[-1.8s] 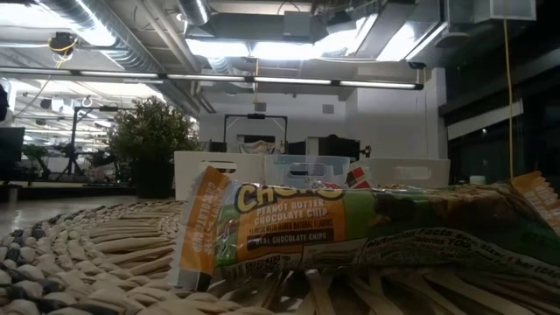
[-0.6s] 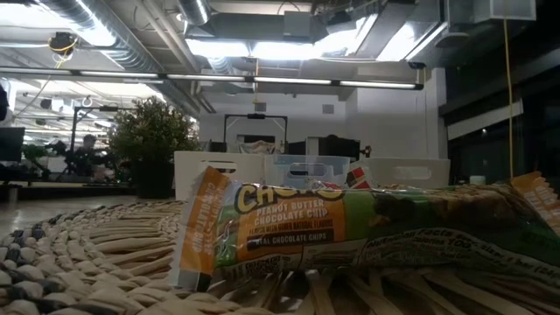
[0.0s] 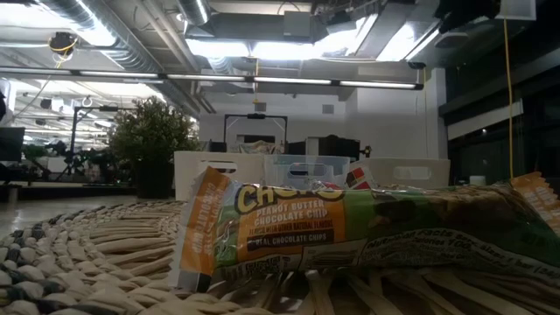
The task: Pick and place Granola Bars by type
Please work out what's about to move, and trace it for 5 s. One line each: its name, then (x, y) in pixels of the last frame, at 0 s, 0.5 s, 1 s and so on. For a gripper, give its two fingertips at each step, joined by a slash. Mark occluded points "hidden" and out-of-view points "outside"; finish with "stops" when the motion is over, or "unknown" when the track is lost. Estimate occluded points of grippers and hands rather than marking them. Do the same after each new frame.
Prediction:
robot's left gripper: outside (223, 9)/(224, 8) (243, 93)/(244, 92) (250, 137)/(252, 136) (240, 129)/(253, 121) (233, 73)/(248, 60) (223, 41)/(236, 27) (225, 40)/(235, 29) (227, 38)/(235, 29) (231, 35)/(236, 25) (231, 35)/(237, 24)
robot's right gripper: (432, 26)/(436, 40) (437, 39)/(441, 48) (427, 37)/(430, 47) (430, 41)/(434, 51) (432, 50)/(440, 59) (426, 74)/(436, 76) (423, 126)/(441, 125) (419, 165)/(445, 166) (428, 175)/(460, 177) (429, 199)/(462, 201) (443, 204)/(454, 204)

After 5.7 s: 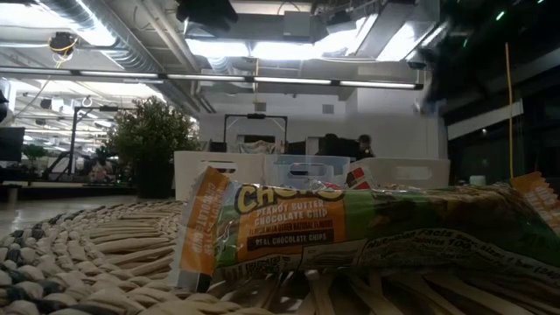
robot's left gripper: (230, 34)/(237, 26) (231, 29)/(239, 22) (241, 14)/(250, 2) outside outside outside outside outside outside outside outside
robot's right gripper: (424, 122)/(425, 123) (416, 19)/(416, 22) outside outside outside outside outside outside outside (409, 50)/(413, 55) (415, 63)/(419, 69)

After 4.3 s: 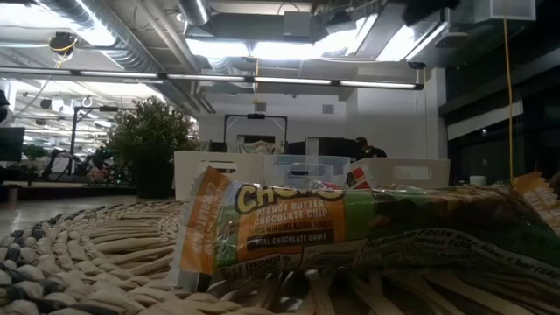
blue and red granola bar: (337, 192) (337, 192) (337, 192) (337, 192) (337, 192) (337, 192) (337, 192) (337, 192) (340, 193) (353, 193) (366, 194)
robot's left gripper: outside outside (315, 69)/(316, 68) (317, 105)/(319, 103) (308, 103)/(316, 92) outside outside outside (370, 88)/(328, 90) (358, 198)/(313, 198) (346, 202)/(335, 202)
robot's right gripper: (399, 23)/(402, 28) (416, 65)/(420, 71) (411, 61)/(415, 67) (411, 61)/(415, 66) (411, 61)/(414, 66) (411, 61)/(412, 65) (405, 55)/(405, 60) stops

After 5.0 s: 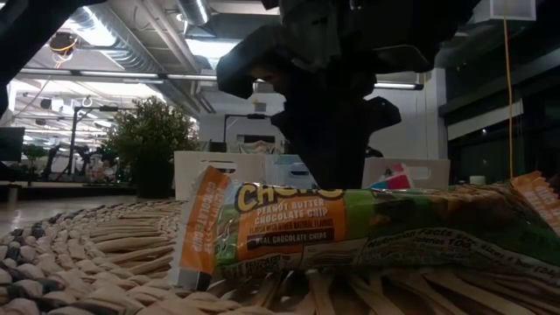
blue and red granola bar: (366, 194) (367, 195) (367, 196) (366, 197) (366, 197) (365, 195) (327, 102) (291, 10) hidden hidden (213, 33)
robot's left gripper: (346, 202)/(335, 202) (344, 200)/(344, 200) (346, 198)/(332, 194) (354, 199)/(327, 199) (365, 202)/(349, 210) (361, 204)/(356, 207) (328, 152)/(328, 152) outside outside outside (239, 29)/(239, 29)
robot's right gripper: (407, 57)/(406, 61) (407, 57)/(406, 61) (407, 57)/(406, 61) (407, 57)/(406, 61) (404, 58)/(403, 63) (401, 66)/(400, 70) (403, 61)/(402, 65) (415, 42)/(414, 48) stops

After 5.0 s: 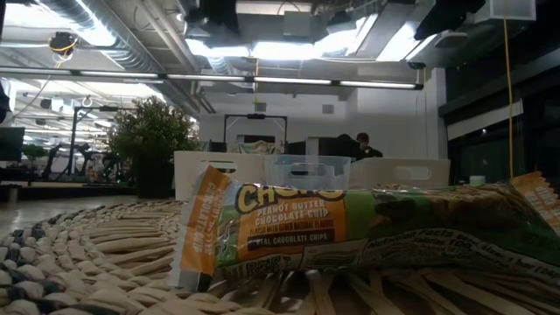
green and orange Chewy granola bar: (367, 227) (367, 227) (367, 227) (367, 227) (367, 227) (367, 227) (367, 227) (367, 227) (372, 230) (361, 227) (352, 225)
blue and red granola bar: (213, 33) (229, 108) (222, 178) stops
robot's left gripper: (239, 29)/(239, 29) (235, 110)/(236, 110) (229, 116)/(237, 112) (273, 23)/(279, 4) outside outside (326, 46)/outside (332, 166)/(378, 97) (311, 244)/(350, 232) (308, 254)/(337, 249) (301, 159)/(303, 156)

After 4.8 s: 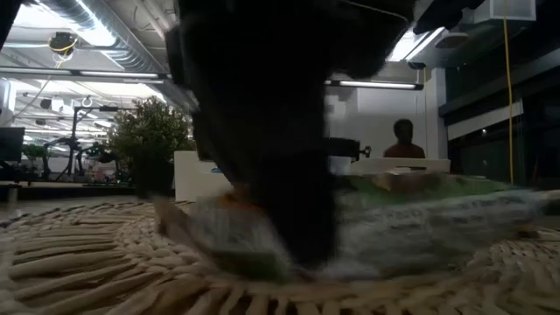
green and orange Chewy granola bar: (352, 225) hidden hidden hidden hidden hidden hidden hidden hidden (379, 95) (380, 131)
robot's left gripper: (300, 255)/(307, 252) (327, 1)/outside outside outside outside outside outside outside outside outside outside
robot's right gripper: (416, 32)/(412, 40) (416, 32)/(412, 40) (406, 25)/(403, 33) outside outside outside outside outside (373, 17)/(373, 18) (359, 80)/(360, 81) (376, 152)/(376, 153)

